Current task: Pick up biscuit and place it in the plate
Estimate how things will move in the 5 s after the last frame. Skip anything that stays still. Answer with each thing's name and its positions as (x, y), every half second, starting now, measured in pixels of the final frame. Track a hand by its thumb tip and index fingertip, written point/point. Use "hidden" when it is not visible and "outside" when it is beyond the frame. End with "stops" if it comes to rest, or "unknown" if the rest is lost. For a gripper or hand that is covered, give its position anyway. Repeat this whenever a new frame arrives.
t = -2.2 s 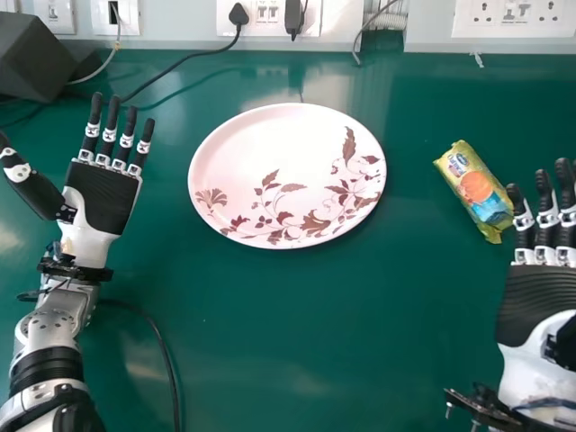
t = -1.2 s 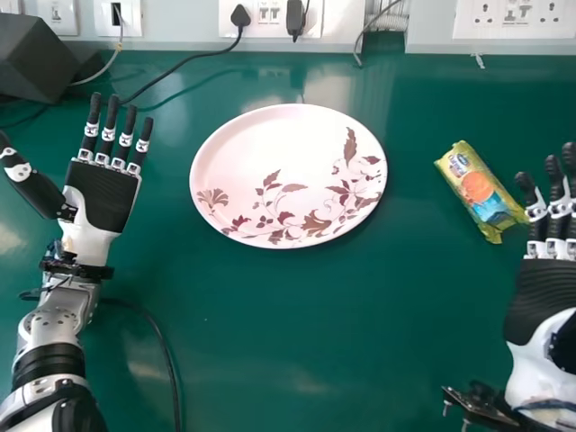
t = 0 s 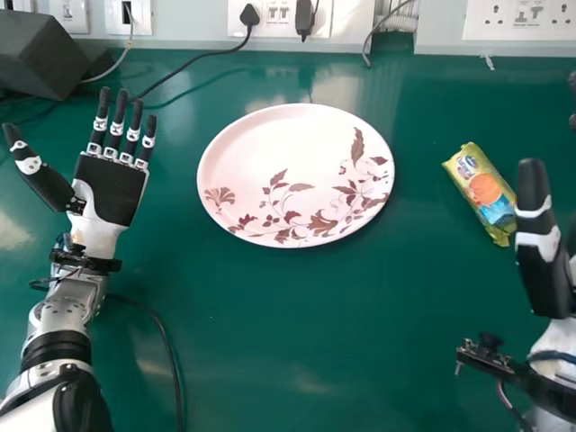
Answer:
yellow biscuit packet: (486, 192) (489, 192) (491, 192) (495, 193) (500, 194) (502, 195) stops
left robot hand: (8, 126)/(105, 89) (8, 125)/(106, 88) (10, 124)/(107, 87) (14, 121)/(110, 85) (16, 119)/(112, 81) (17, 119)/(113, 80) (15, 119)/(112, 79) (11, 120)/(110, 77) (12, 121)/(112, 76) (13, 121)/(113, 76) (6, 124)/(108, 74)
right robot hand: (530, 163)/(573, 77) (489, 151)/(547, 74) (451, 143)/(516, 79) (425, 139)/(492, 84) (427, 145)/(494, 96) (435, 152)/(501, 108) (443, 157)/(509, 115) (455, 161)/(521, 118) (458, 170)/(520, 129) (457, 179)/(515, 141) (458, 188)/(509, 155)

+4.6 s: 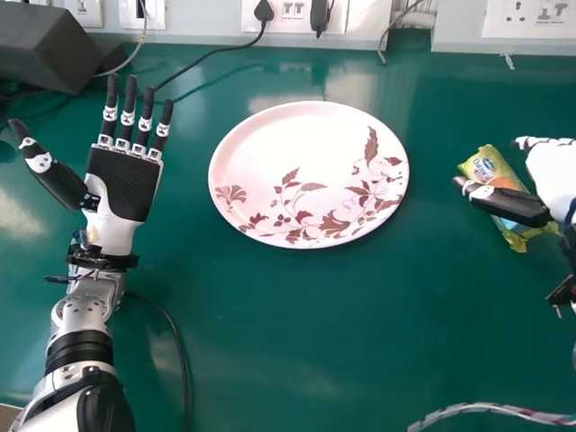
yellow biscuit packet: (505, 195) (505, 195) (505, 195) (505, 195) (505, 195) (505, 195) (505, 195) (507, 195) (514, 194) (527, 190) (524, 191)
left robot hand: (13, 121)/(113, 76) (4, 125)/(106, 74) (3, 128)/(103, 74) (1, 131)/(99, 75) (1, 132)/(99, 76) (2, 132)/(100, 78) (2, 133)/(101, 78) (3, 133)/(101, 78) (4, 133)/(101, 79) (5, 136)/(100, 81) (14, 148)/(99, 86)
right robot hand: (455, 180)/(513, 143) (459, 190)/(508, 158) (469, 188)/(508, 161) (470, 188)/(509, 162) (464, 200)/(515, 170) (466, 211)/(525, 180) (476, 218)/(536, 186) (487, 217)/(545, 187) (502, 208)/(552, 180) (524, 201)/(560, 179) (531, 195)/(559, 180)

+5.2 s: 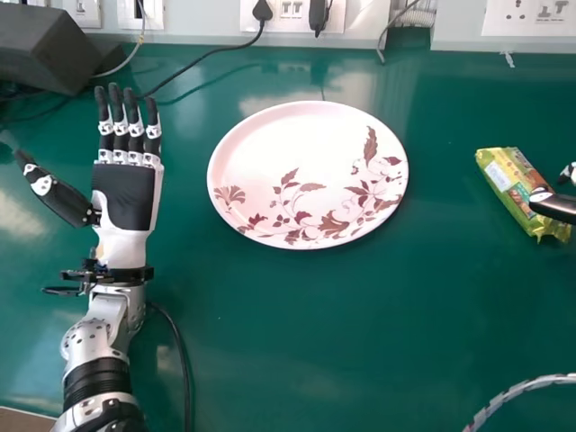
yellow biscuit packet: (523, 192) (517, 190) (514, 189) (515, 190) (516, 192) (518, 192) (518, 193) (520, 190) (522, 180) (522, 163) (521, 133)
left robot hand: (18, 152)/(99, 88) (26, 143)/(114, 85) (27, 142)/(115, 85) (33, 146)/(118, 89) (39, 149)/(120, 94) (45, 152)/(124, 100) (47, 154)/(126, 103) (49, 155)/(128, 107) stops
right robot hand: (535, 193)/(559, 180) (496, 203)/(548, 174) (487, 200)/(536, 171) (492, 200)/(537, 177) (497, 200)/(539, 182) (502, 200)/(543, 184) (501, 200)/(542, 184) (503, 197)/(546, 181) (505, 188)/(549, 171) (505, 171)/(551, 153) (501, 143)/(551, 123)

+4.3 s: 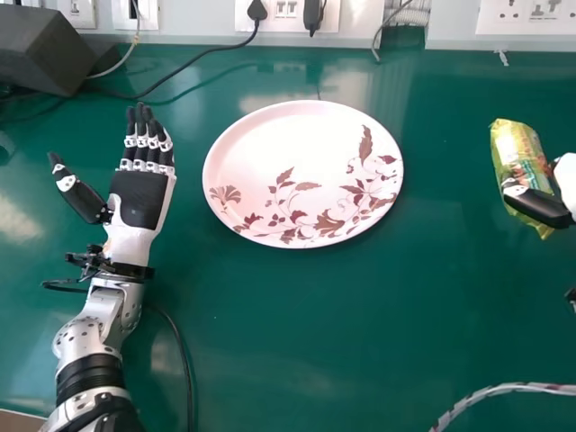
yellow biscuit packet: (523, 175) (521, 145) (520, 115) (514, 89) (491, 77) (462, 71) (424, 72) (378, 71) (336, 75) (314, 91) (292, 107)
right robot hand: (506, 183)/(551, 165) (503, 154)/(551, 135) (499, 126)/(551, 106) (492, 101)/(547, 78) (470, 91)/(523, 61) (443, 88)/(494, 55) (409, 92)/(455, 57) (366, 93)/(408, 56) (328, 98)/(368, 61) (307, 113)/(344, 76) (287, 128)/(321, 91)

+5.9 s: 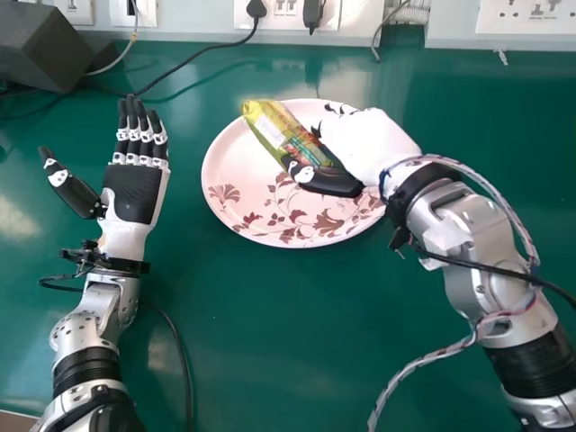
yellow biscuit packet: (291, 144) (302, 169) (301, 175) (296, 175) (293, 176) (290, 180) (289, 182) stops
left robot hand: (42, 149)/(121, 100) (40, 149)/(119, 99) (33, 149)/(112, 97) (30, 152)/(107, 100) (28, 154)/(104, 101) (22, 151)/(102, 96) (19, 146)/(102, 89) (19, 141)/(105, 85) (20, 136)/(109, 83) (22, 131)/(113, 81) (16, 126)/(110, 80)
right robot hand: (286, 160)/(315, 131) (298, 181)/(323, 157) (297, 188)/(321, 164) (291, 185)/(316, 161) (287, 187)/(312, 162) (283, 192)/(309, 163) (280, 195)/(307, 164) (277, 198)/(306, 165) (274, 189)/(304, 158) (272, 173)/(302, 145) (264, 159)/(296, 129)

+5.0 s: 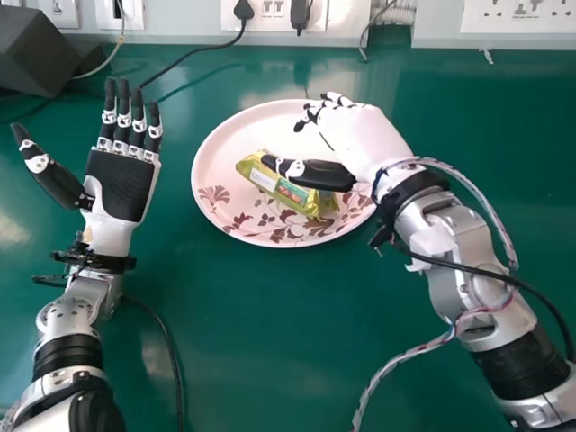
left robot hand: (16, 126)/(110, 80) (9, 125)/(104, 77) (8, 123)/(105, 77) (3, 122)/(101, 75) (0, 135)/(93, 81) (0, 151)/(93, 95) (0, 149)/(106, 107) (0, 159)/(108, 119) (0, 161)/(107, 122) (1, 158)/(107, 119) (2, 154)/(106, 116)
right robot hand: (264, 159)/(296, 129) (259, 151)/(292, 112) (265, 141)/(301, 88) (279, 133)/(320, 63) (300, 134)/(336, 58) (361, 144)/(375, 72) (454, 155)/(436, 86) (524, 165)/(470, 100) (555, 173)/(494, 106) (564, 188)/(515, 123) (573, 203)/(535, 140)

